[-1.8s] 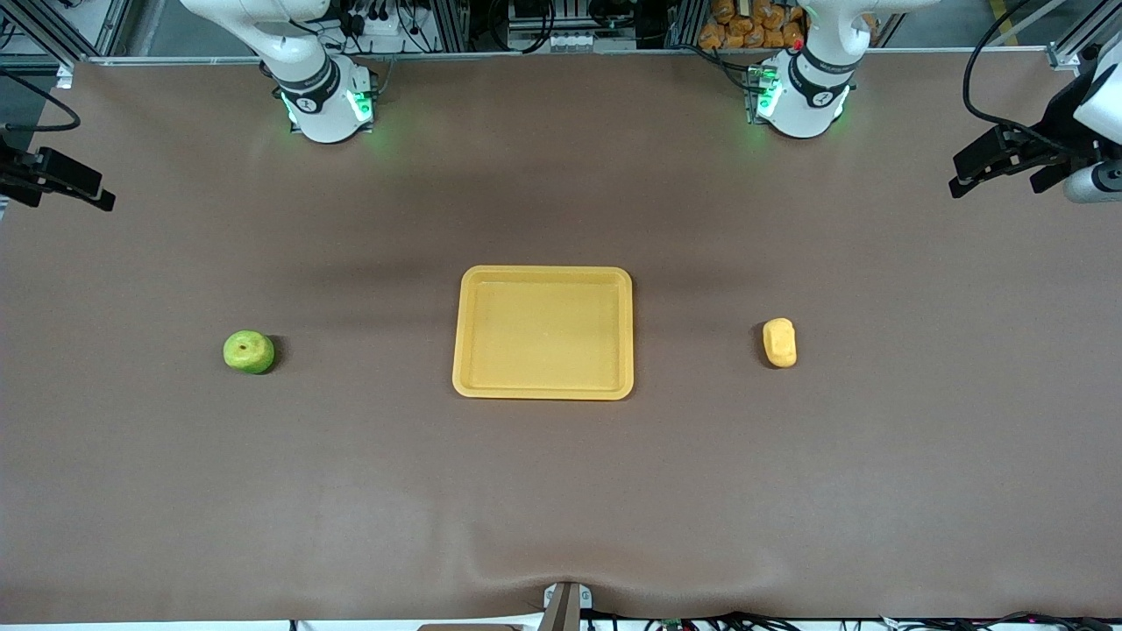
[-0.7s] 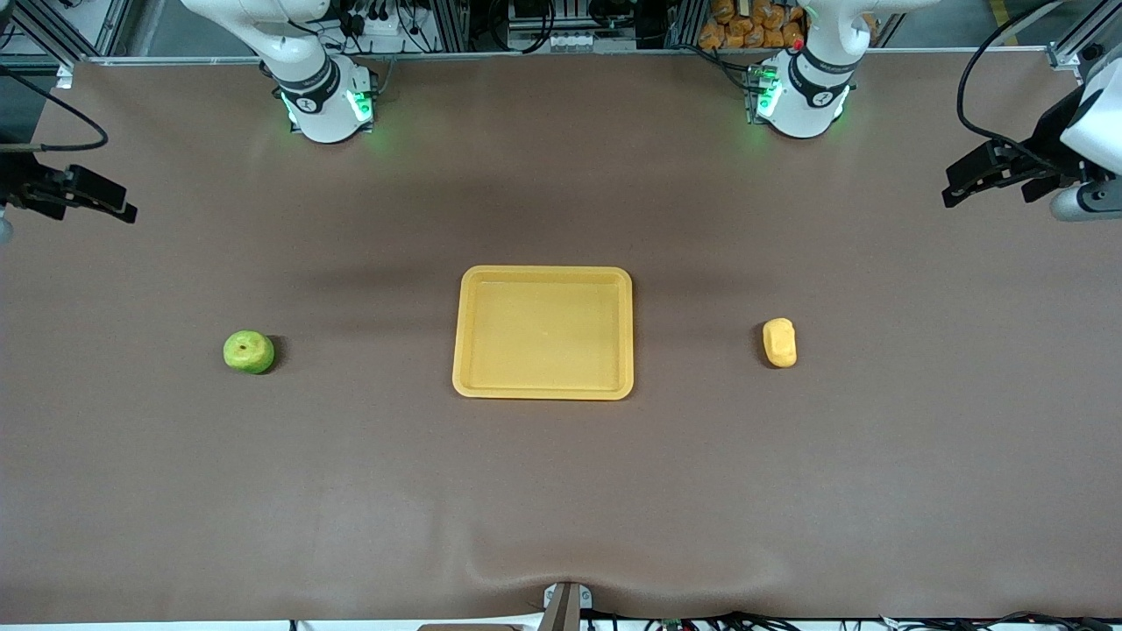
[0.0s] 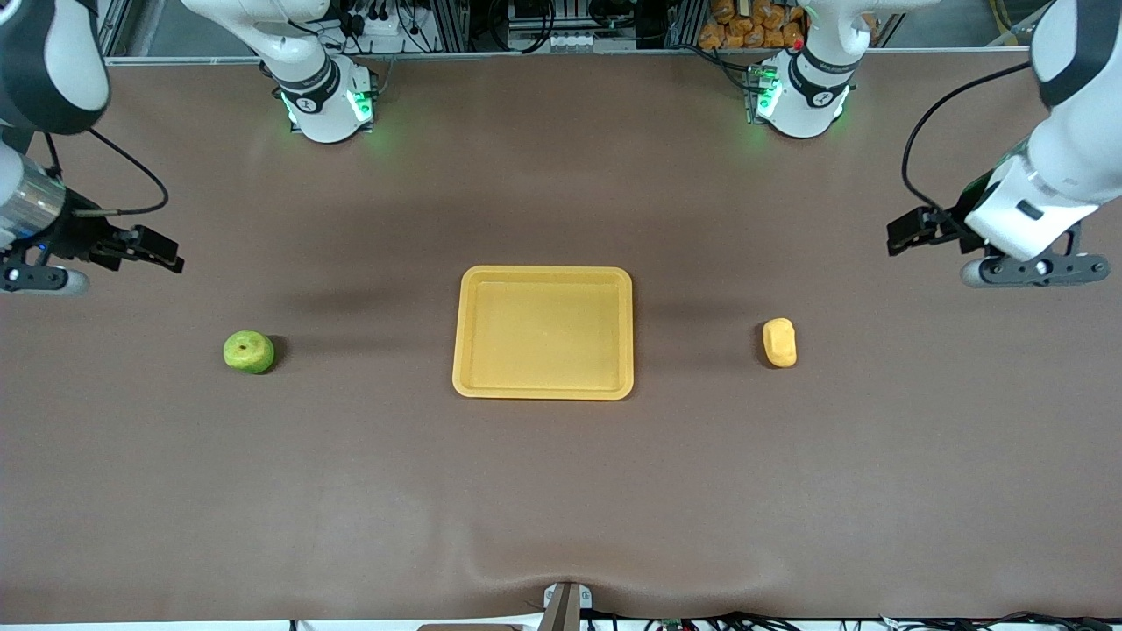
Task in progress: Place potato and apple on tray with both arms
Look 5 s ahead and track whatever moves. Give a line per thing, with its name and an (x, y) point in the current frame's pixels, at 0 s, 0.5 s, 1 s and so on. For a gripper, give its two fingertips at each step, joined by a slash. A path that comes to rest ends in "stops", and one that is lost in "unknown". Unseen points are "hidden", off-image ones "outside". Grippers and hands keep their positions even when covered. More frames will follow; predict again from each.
green apple: (249, 352) (249, 352) (249, 352) (249, 352) (249, 352) (249, 352) (250, 352) (251, 352) (243, 347) (226, 328) (241, 324)
robot's left gripper: (898, 255)/(967, 252) (864, 288)/(925, 285) (831, 313)/(887, 311) (800, 325)/(851, 322) (779, 338)/(826, 334) (774, 344)/(813, 340) (770, 347)/(806, 343) (771, 346)/(802, 343) (773, 346)/(796, 344) (774, 348)/(796, 346) (766, 352)/(789, 351)
robot's right gripper: (121, 265)/(179, 267) (167, 299)/(219, 301) (188, 328)/(237, 328) (201, 350)/(249, 346) (210, 355)/(257, 352) (214, 359)/(261, 355) (220, 356)/(266, 352) (225, 357)/(265, 353) (219, 354)/(259, 350) (195, 331)/(238, 325) (210, 329)/(257, 317)

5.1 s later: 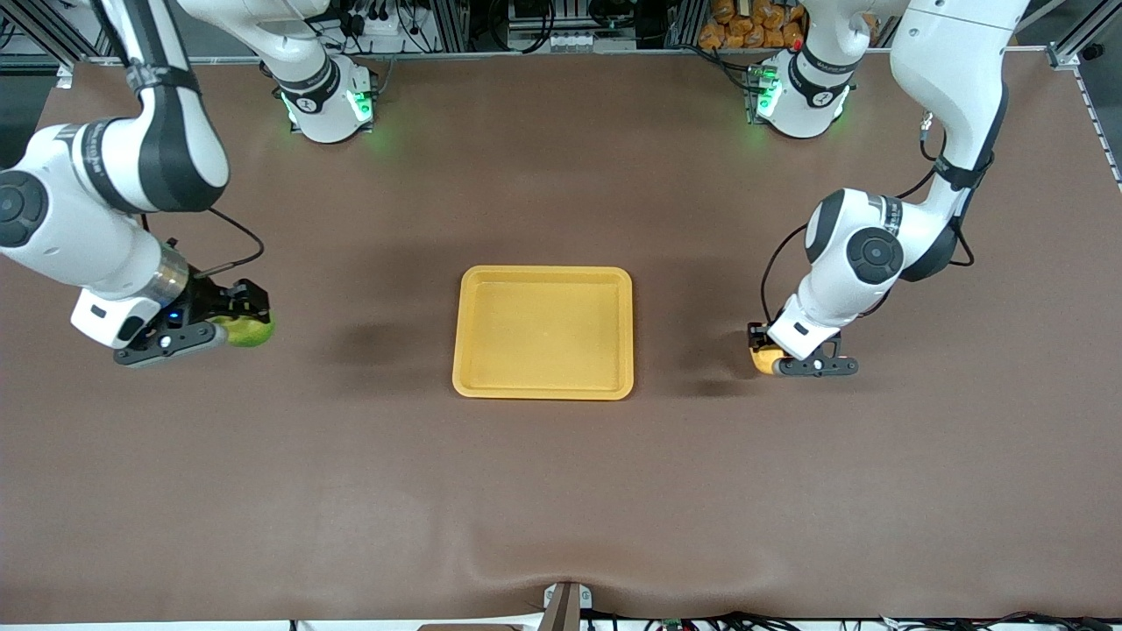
green apple: (247, 324) (310, 318) (378, 314) (437, 314) (469, 317) (482, 318) (501, 315) stops
yellow potato: (766, 349) (728, 345) (686, 342) (642, 338) hidden hidden hidden hidden (608, 330) stops
robot's left gripper: (759, 352)/(783, 352) (724, 348)/(748, 350) (684, 342)/(709, 345) (633, 338)/(657, 339) (605, 333)/(628, 333) (602, 331)/(625, 331) (597, 332)/(627, 332) (600, 347)/(648, 346) (652, 360)/(706, 355) (751, 363)/(811, 356) (855, 338)/(922, 333)
robot's right gripper: (218, 332)/(266, 318) (281, 323)/(330, 311) (348, 313)/(396, 308) (416, 312)/(462, 309) (445, 321)/(489, 320) (456, 322)/(496, 323) (478, 317)/(516, 319) (474, 316)/(513, 319) (471, 316)/(516, 319) (446, 322)/(493, 326) (339, 330)/(391, 331)

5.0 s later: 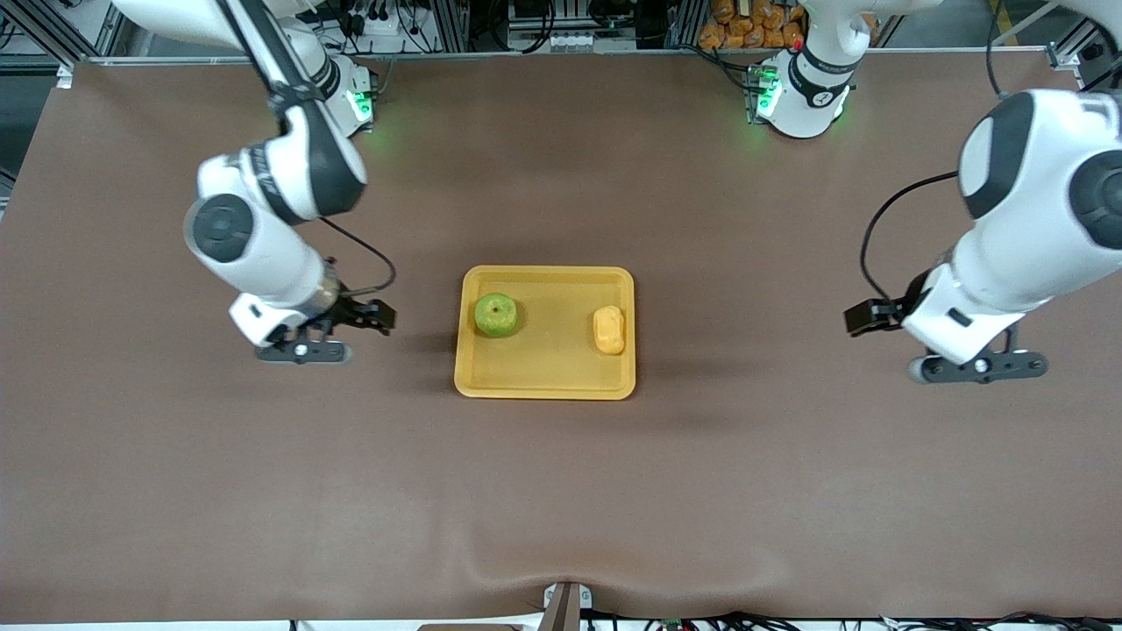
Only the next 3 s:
robot's left gripper: (862, 335)/(929, 330) (912, 286)/(983, 280) (923, 246)/(996, 239) (936, 224)/(1011, 217) (945, 211)/(1021, 204) stops
robot's right gripper: (331, 328)/(383, 328) (217, 298)/(271, 297) (143, 267)/(199, 267) (88, 226)/(144, 230) (83, 205)/(142, 208) (41, 193)/(107, 196) (55, 203)/(122, 205)

